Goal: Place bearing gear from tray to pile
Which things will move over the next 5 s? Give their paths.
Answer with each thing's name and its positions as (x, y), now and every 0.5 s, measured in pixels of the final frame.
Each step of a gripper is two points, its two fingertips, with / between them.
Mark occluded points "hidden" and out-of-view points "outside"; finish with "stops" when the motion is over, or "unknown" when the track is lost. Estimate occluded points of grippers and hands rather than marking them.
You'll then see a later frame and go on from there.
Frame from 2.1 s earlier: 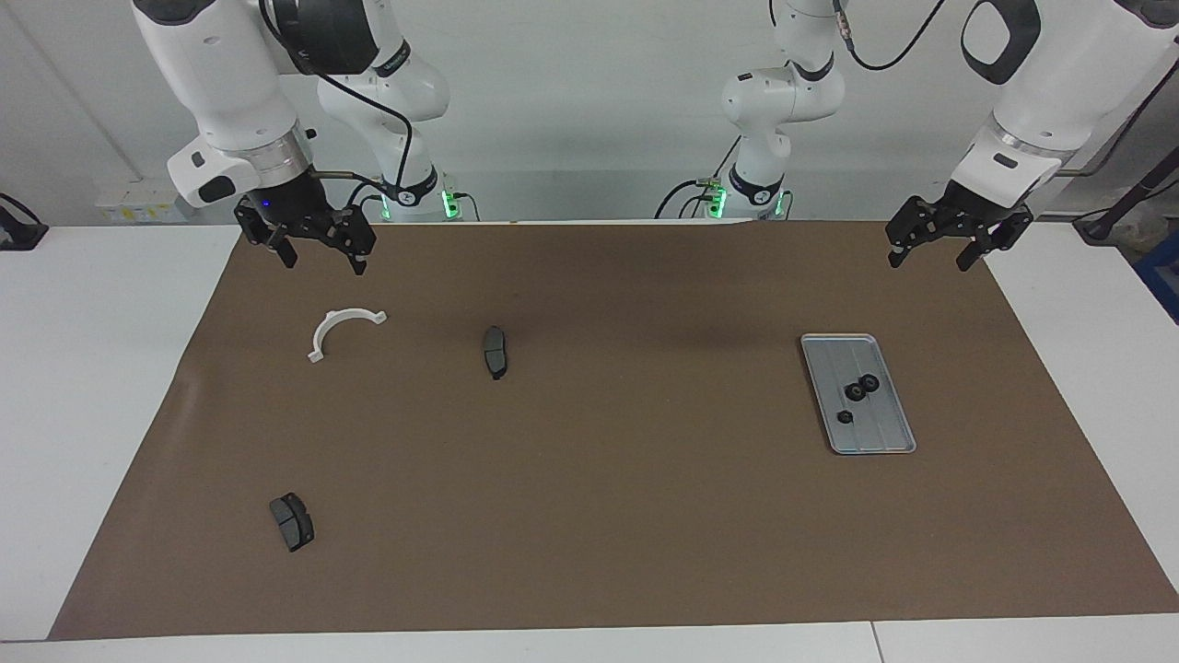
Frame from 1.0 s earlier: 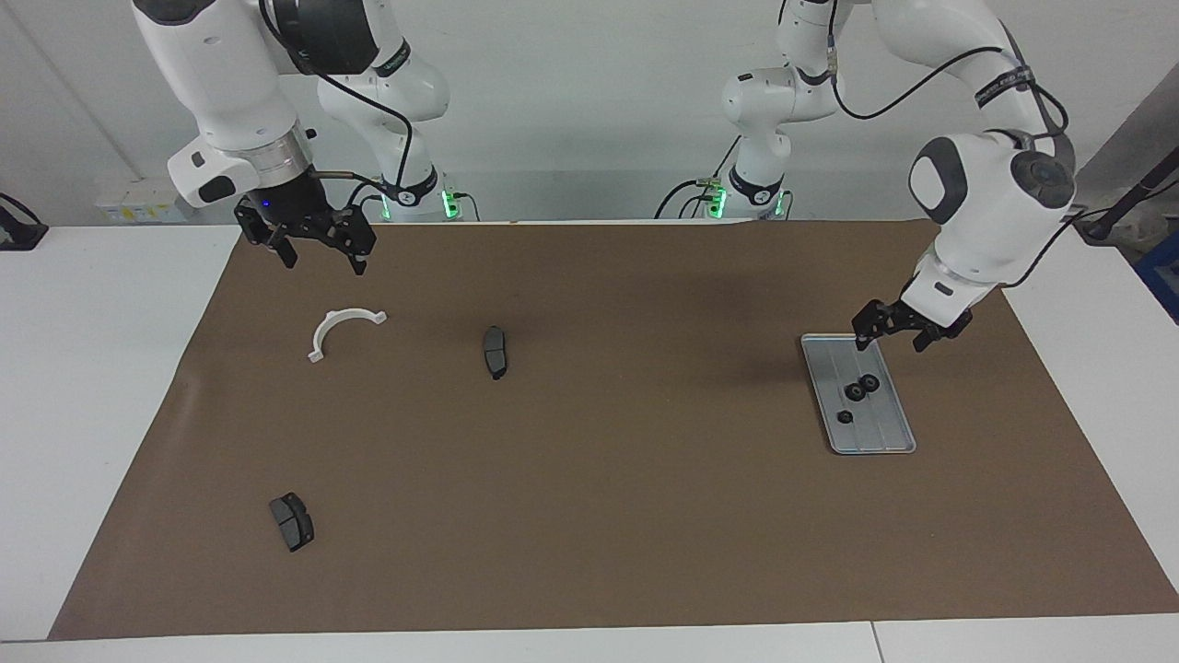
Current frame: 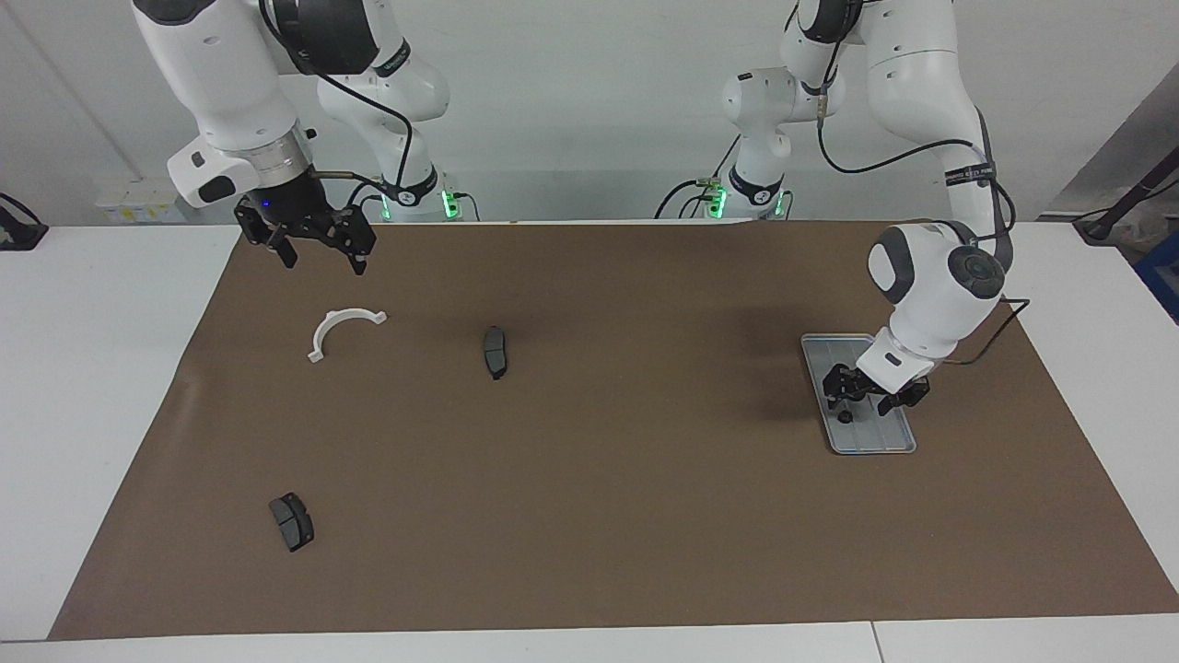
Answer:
small black bearing gear: (844, 416) (844, 416) (844, 416) (844, 416) (844, 417) (838, 420) (784, 424) (664, 396) (610, 379) stops
left gripper: (291, 267)/(359, 274) (291, 267)/(359, 274) (291, 267)/(359, 274) (291, 267)/(359, 274) (291, 267)/(359, 274) (291, 267)/(359, 274) (291, 267)/(359, 274) (290, 267)/(359, 274) (285, 267)/(354, 275) (286, 267)/(354, 276) (337, 274)/(406, 278)
right gripper: (831, 407)/(881, 414) (842, 414)/(870, 416) (840, 418)/(865, 421) (839, 419)/(861, 422) (834, 420)/(856, 422) (829, 422)/(845, 425) (779, 426)/(791, 426) (658, 396)/(669, 398) (605, 381)/(622, 381) (642, 391)/(684, 380) (794, 402)/(841, 390)

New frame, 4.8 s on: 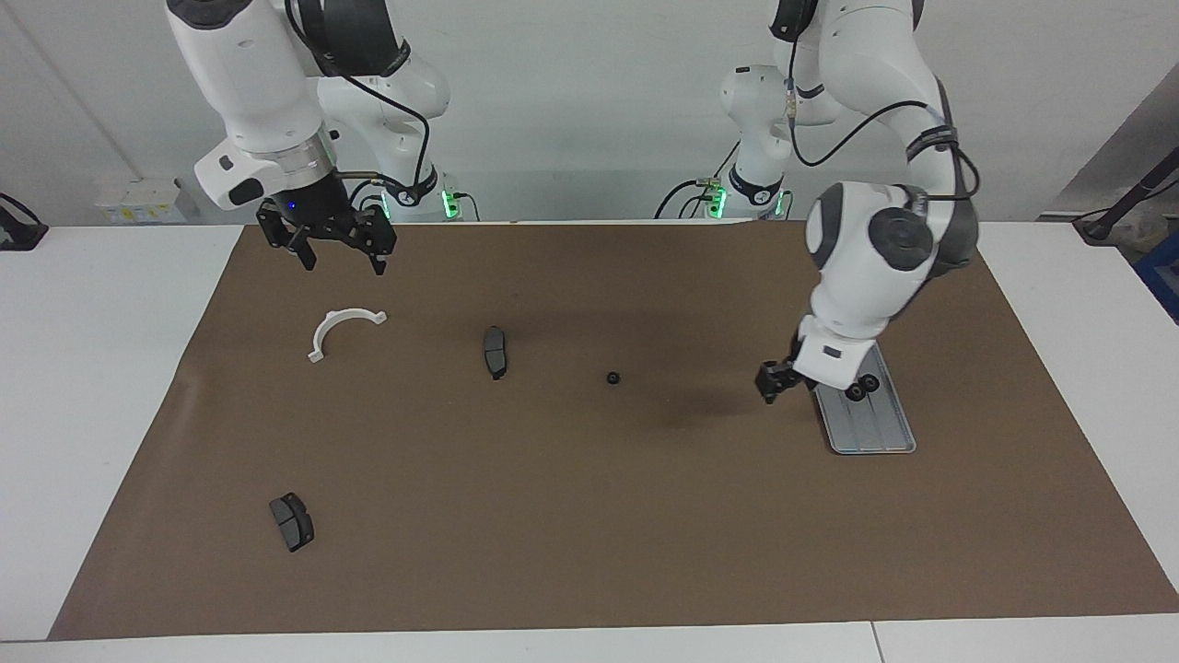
small black bearing gear: (612, 378) (612, 378) (612, 378) (612, 378) (612, 378) (608, 379) (602, 382) (537, 394) (421, 419) (350, 430) (340, 434)
left gripper: (309, 269)/(380, 274) (396, 286)/(464, 287) (502, 327)/(563, 330) (575, 358)/(627, 361) (593, 370)/(636, 372) (595, 376)/(627, 377) (595, 383)/(612, 383) (532, 396)/(545, 396) (415, 421)/(427, 420) (341, 431)/(360, 432) (316, 433)/(355, 436)
right gripper: (768, 403)/(811, 389) (851, 398)/(906, 394) (839, 385)/(892, 401) (838, 382)/(891, 408) (847, 382)/(897, 413) (846, 374)/(890, 413) (840, 371)/(881, 410) (837, 370)/(873, 406) (838, 373)/(866, 404) (840, 378)/(862, 403) (844, 385)/(861, 400)

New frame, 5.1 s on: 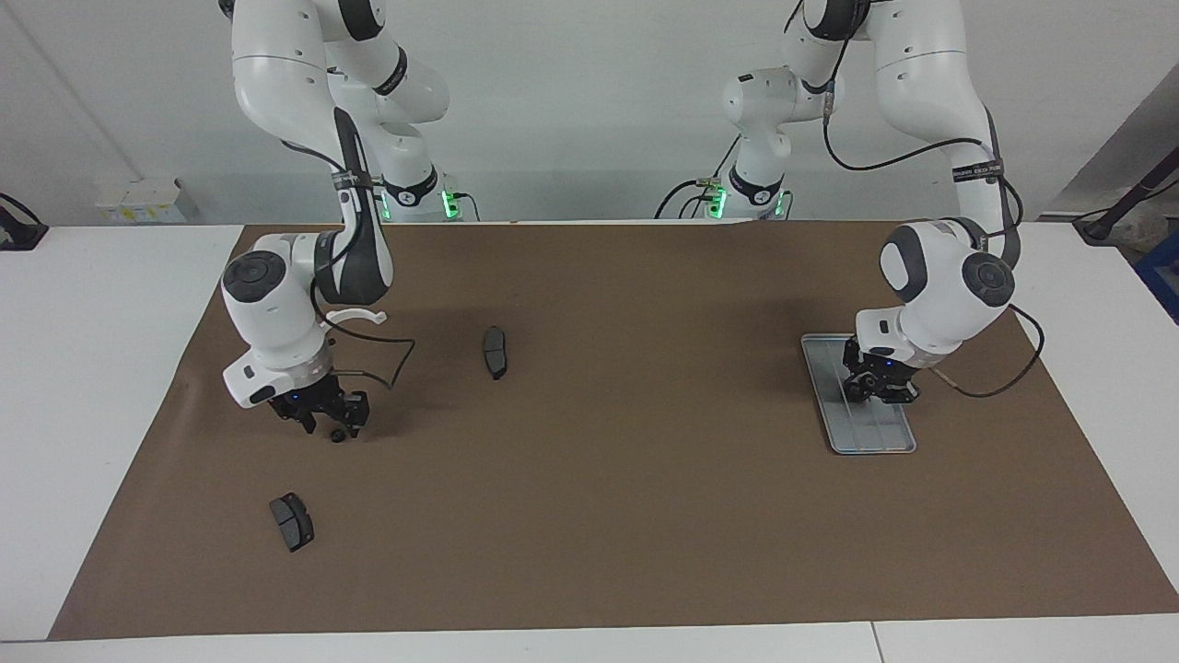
black bearing gear: (855, 392) (847, 403) (747, 399) (646, 375) (621, 381) stops
left gripper: (309, 433)/(354, 436) (302, 386)/(368, 390) (309, 317)/(379, 320) (303, 286)/(375, 290) (316, 284)/(388, 287) (369, 302)/(438, 300) (471, 342)/(534, 341) (541, 364)/(599, 366) (587, 378)/(642, 382) (596, 384)/(649, 387) (607, 385)/(638, 387)
right gripper: (846, 387)/(860, 400) (838, 400)/(854, 409) (740, 398)/(755, 403) (635, 371)/(656, 374) (618, 373)/(659, 370) (718, 406)/(759, 400) (839, 395)/(882, 403) (861, 378)/(904, 399) (858, 369)/(891, 396) (857, 371)/(886, 396) (859, 376)/(879, 392)

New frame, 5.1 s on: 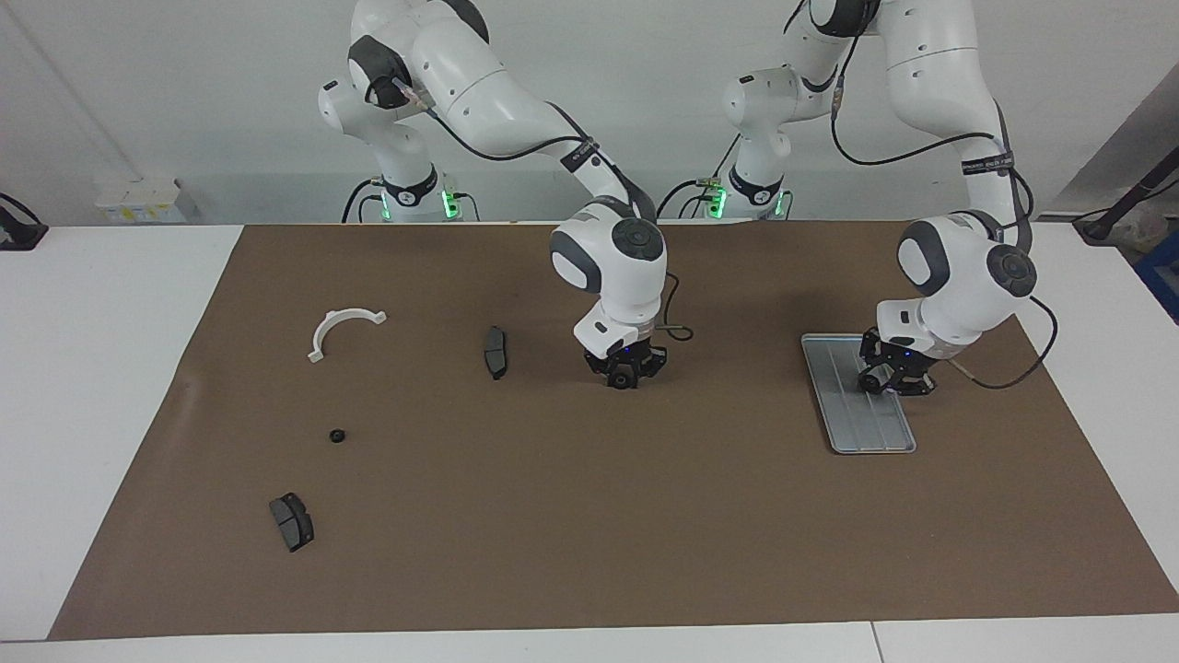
black bearing gear: (621, 381) (610, 379) (542, 378) (467, 366) (434, 360) (420, 357) stops
black bearing gear: (868, 383) (870, 385) (845, 395) (755, 396) (663, 381) (634, 378) stops
left gripper: (610, 385)/(634, 387) (599, 381)/(621, 383) (531, 380)/(553, 384) (456, 369)/(478, 374) (418, 364)/(445, 366) (411, 361)/(451, 363) (435, 358)/(492, 364) (519, 356)/(576, 355) (587, 368)/(641, 370) (605, 379)/(654, 379) (612, 381)/(652, 381)
right gripper: (860, 378)/(877, 390) (863, 380)/(879, 392) (837, 392)/(853, 401) (746, 394)/(763, 399) (651, 375)/(675, 377) (657, 375)/(694, 374) (744, 395)/(794, 390) (873, 349)/(939, 344) (888, 325)/(956, 321) stops

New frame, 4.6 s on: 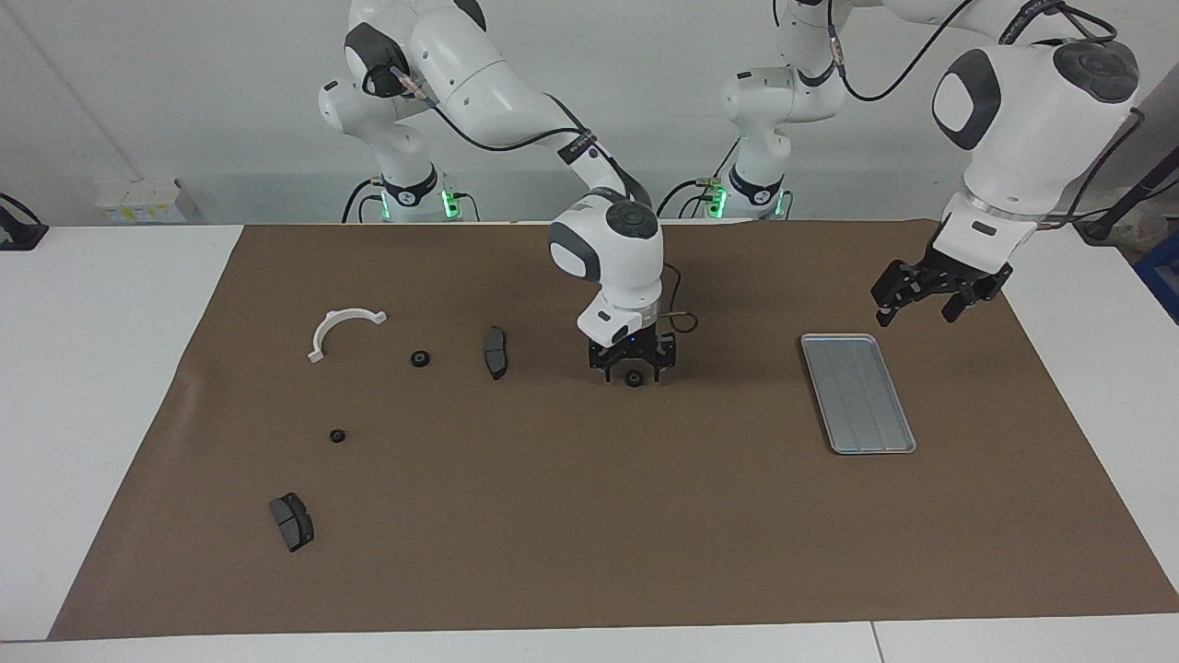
black bearing gear: (634, 378) (634, 378) (628, 381) (560, 407) (459, 439) (406, 459) (392, 468) stops
left gripper: (608, 381)/(656, 381) (613, 381)/(650, 381) (615, 385)/(641, 385) (549, 410)/(571, 410) (448, 441)/(470, 441) (389, 460)/(419, 463) (359, 440)/(408, 446) (347, 361)/(415, 366) (342, 285)/(415, 289) (331, 260)/(405, 265) (327, 258)/(401, 263)
right gripper: (881, 326)/(949, 320) (882, 320)/(951, 317) (885, 315)/(953, 310) (890, 309)/(957, 303) stops

